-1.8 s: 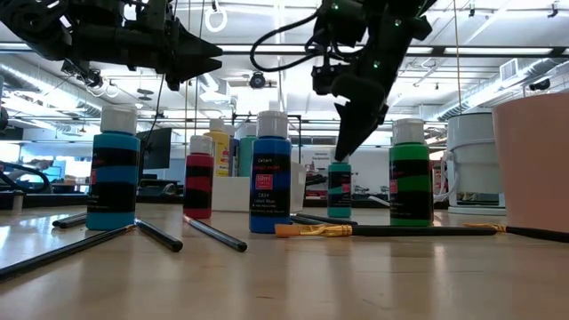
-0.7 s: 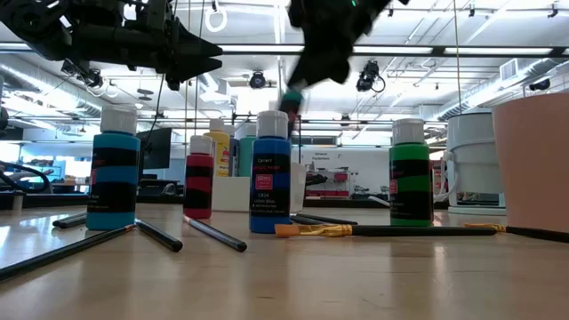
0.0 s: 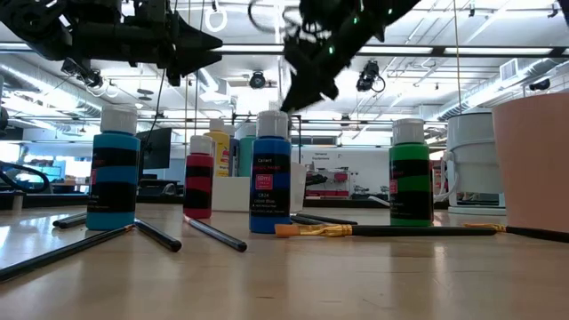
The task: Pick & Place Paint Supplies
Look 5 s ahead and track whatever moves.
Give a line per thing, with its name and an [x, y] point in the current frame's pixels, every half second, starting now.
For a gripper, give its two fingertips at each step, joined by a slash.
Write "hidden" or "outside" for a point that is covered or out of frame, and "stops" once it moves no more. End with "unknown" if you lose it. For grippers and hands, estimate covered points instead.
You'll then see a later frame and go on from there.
crimson paint bottle: [199, 178] [199, 178] [199, 178] [199, 178] [199, 178] [199, 178] [200, 177] [211, 156] [256, 84] [290, 136] [297, 156]
robot's left gripper: [222, 56]/[222, 43] [222, 57]/[222, 44] [221, 57]/[222, 46] [221, 58]/[222, 46] [221, 65]/[222, 54] stops
robot's right gripper: [280, 115]/[285, 116] [274, 163]/[278, 164] [261, 161]/[267, 161] [254, 130]/[260, 132] [230, 76]/[235, 87] [183, 85]/[189, 96] [187, 150]/[195, 153] [191, 142]/[195, 144] [264, 50]/[270, 52] [283, 123]/[290, 125] [287, 153]/[293, 154]

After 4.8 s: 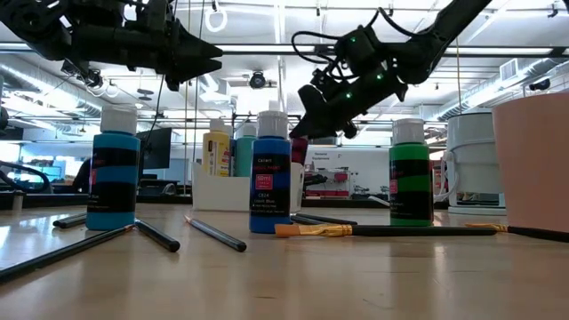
light blue paint bottle: [114, 169] [114, 169] [114, 169] [114, 169] [114, 169] [114, 169] [114, 169] [113, 169] [113, 169] [125, 161] [180, 121]
robot's left gripper: [221, 65]/[222, 53] [221, 64]/[222, 52] [221, 66]/[222, 55] [220, 67]/[222, 56] [218, 57]/[208, 41] [166, 20]/outside [177, 48]/[155, 31] [171, 52]/[146, 31] [156, 124]/[108, 103] [138, 126]/[110, 116] [204, 58]/[191, 52]
robot's right gripper: [290, 136]/[296, 139] [285, 167]/[291, 167] [276, 168]/[282, 168] [270, 145]/[279, 145] [258, 68]/[263, 77] [251, 40]/[252, 54] [249, 29]/[250, 45] [249, 30]/[250, 45] [249, 31]/[250, 46] [250, 33]/[251, 48] [257, 47]/[258, 65]

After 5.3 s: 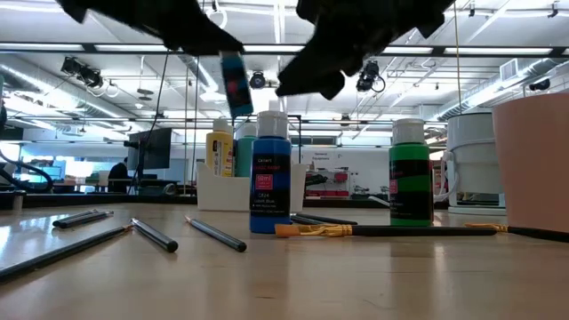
light blue paint bottle: [236, 79] [236, 143] [236, 166] [237, 178] [243, 181] stops
cobalt blue paint bottle: [270, 173] [270, 173] [270, 173] [270, 173] [270, 173] [270, 173] [269, 174] [267, 174] [266, 164] [265, 148] [263, 176]
robot's left gripper: [244, 58]/[243, 54] [245, 125]/[251, 126] [239, 146]/[248, 149] [240, 149]/[252, 152] [253, 124]/[262, 126] [242, 48]/[250, 46] [234, 52]/[241, 48] [235, 51]/[241, 48] [235, 51]/[241, 48] [236, 50]/[242, 46] [238, 48]/[244, 45]
robot's right gripper: [282, 79]/[278, 93] [283, 112]/[281, 119] [279, 107]/[277, 114] [277, 104]/[275, 112] [277, 104]/[275, 112] [282, 67]/[267, 87] [263, 100]/[246, 114] [266, 122]/[252, 131] [235, 70]/[233, 79] [262, 112]/[268, 114] [256, 157]/[263, 158]

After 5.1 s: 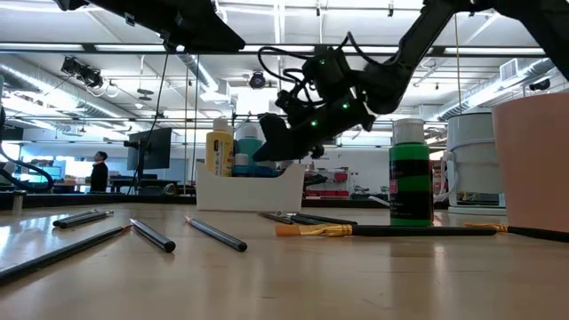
cobalt blue paint bottle: [263, 180] [251, 181] [256, 183] [260, 183] stops
bright red paint bottle: hidden hidden hidden hidden hidden hidden [425, 183] [394, 173] [326, 141] [276, 109] [280, 135]
robot's left gripper: [238, 48]/[244, 45] [237, 50]/[243, 47] [239, 50]/[245, 46] [245, 45]/[248, 38] [245, 45]/[248, 38] [245, 43]/[249, 37] [245, 43]/[248, 38] [246, 41]/[249, 36] [248, 34]/[251, 29] [248, 36]/[251, 33] [248, 41]/[252, 37]
robot's right gripper: [254, 158]/[260, 159] [241, 159]/[248, 160] [243, 143]/[252, 146] [261, 104]/[267, 109] [326, 93]/[327, 98] [388, 146]/[386, 148] [414, 159]/[411, 162] [418, 160]/[415, 162] [321, 109]/[320, 115] [274, 57]/[278, 60] [285, 139]/[289, 139]

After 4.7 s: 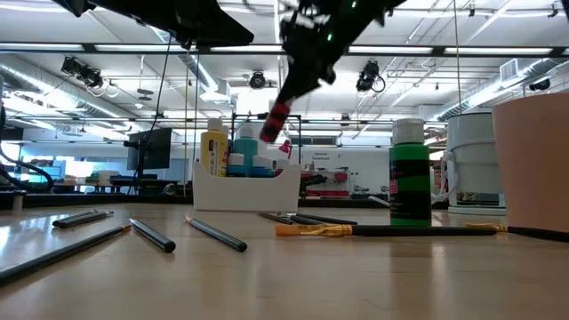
small teal paint bottle: [283, 184] [281, 184] [280, 184] [283, 184] [292, 184] [296, 184] [298, 183] stops
light blue paint bottle: [236, 181] [237, 181] [239, 181] [242, 181] [252, 181] [259, 181] [264, 181] [269, 181] stops
cobalt blue paint bottle: [260, 183] [262, 185] [265, 187] [269, 189] [275, 189] hidden hidden hidden hidden hidden hidden
bright red paint bottle: [276, 117] [283, 150] [288, 165] [293, 167] [303, 174] [310, 177] [316, 178] [322, 180] stops
white storage caddy: [246, 187] [248, 187] [250, 187] [254, 187] [265, 187] [272, 188] [277, 188] [282, 188] stops
large yellow paint bottle: [213, 164] [215, 164] [217, 164] [221, 164] [232, 164] [238, 164] [242, 164] [247, 164] stops
large turquoise paint bottle: [245, 166] [247, 166] [248, 166] [250, 166] [257, 166] [265, 166] [272, 166] [279, 166] stops
robot's left gripper: [248, 41]/[252, 37] [248, 42]/[252, 38] [248, 41]/[252, 38] [248, 41]/[252, 38] [249, 45]/[253, 43] [249, 47]/[253, 45] [249, 47]/[253, 45] [249, 47]/[253, 45] [249, 47]/[253, 45] [251, 45]/[254, 43] [228, 33]/[231, 32]
robot's right gripper: [278, 102]/[282, 102] [288, 146]/[292, 146] [288, 148]/[291, 147] [298, 153]/[298, 151] [310, 159]/[307, 156] [322, 163]/[318, 163] [327, 163]/[321, 163] [329, 161]/[322, 161] [327, 161]/[320, 159] [310, 153]/[300, 145] [281, 149]/[275, 143]

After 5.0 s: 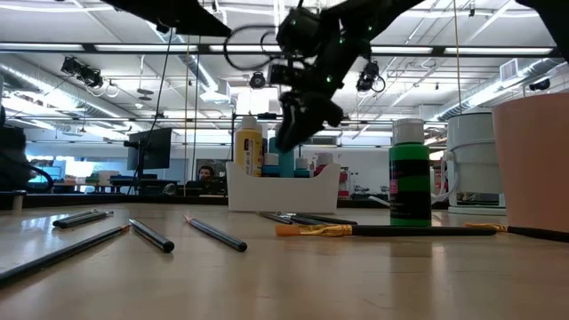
robot's left gripper: [226, 31]/[229, 30] [217, 33]/[221, 33] [217, 34]/[221, 34] [217, 34]/[220, 34] [219, 33]/[222, 31] [219, 34]/[222, 33] outside outside [58, 27]/outside outside [51, 34]/outside
robot's right gripper: [283, 152]/[277, 147] [294, 175]/[287, 170] [299, 180]/[292, 174] [304, 166]/[295, 162] [296, 181]/[289, 176] [301, 164]/[296, 161] [303, 82]/[301, 90] outside/[291, 24] outside outside/[288, 5] outside/[287, 4]

